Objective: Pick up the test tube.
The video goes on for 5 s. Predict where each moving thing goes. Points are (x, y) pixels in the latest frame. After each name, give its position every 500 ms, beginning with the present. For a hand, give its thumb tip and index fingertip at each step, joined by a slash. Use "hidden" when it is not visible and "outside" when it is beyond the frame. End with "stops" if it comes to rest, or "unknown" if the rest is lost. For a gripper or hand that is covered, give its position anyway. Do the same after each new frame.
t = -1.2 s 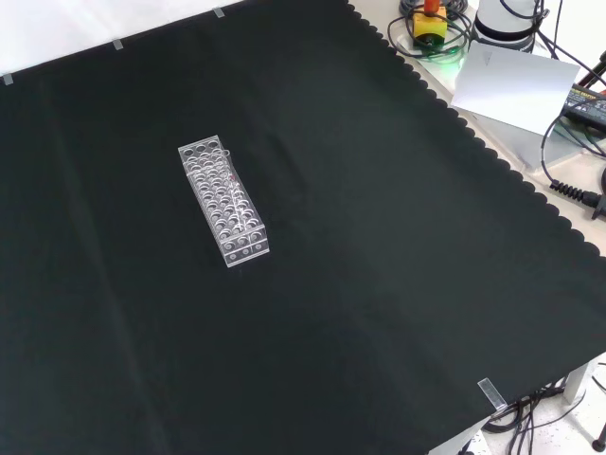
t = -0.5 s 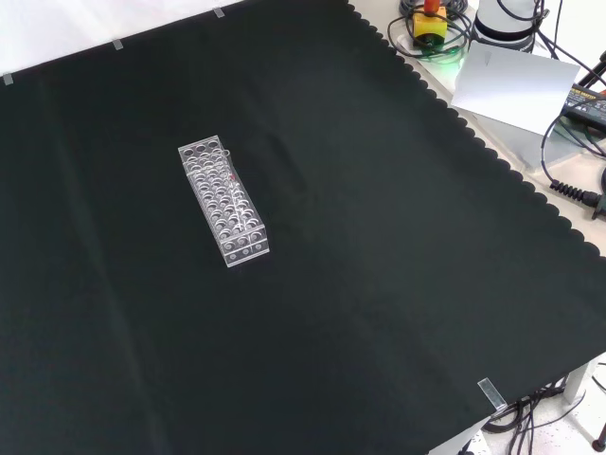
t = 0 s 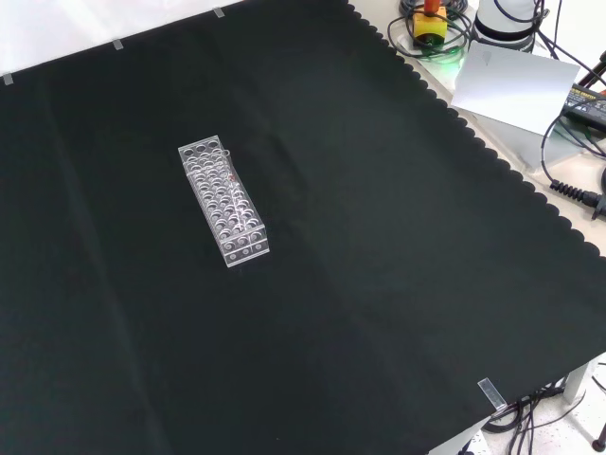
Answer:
white five-fingered robot hand: outside outside (283, 38)/(196, 25) (271, 82)/(191, 79) (262, 111)/(189, 112) (264, 126)/(196, 133) (267, 142)/(202, 153) (266, 155)/(206, 168) (261, 163)/(205, 174) (255, 171)/(208, 177) (245, 175)/(222, 173)

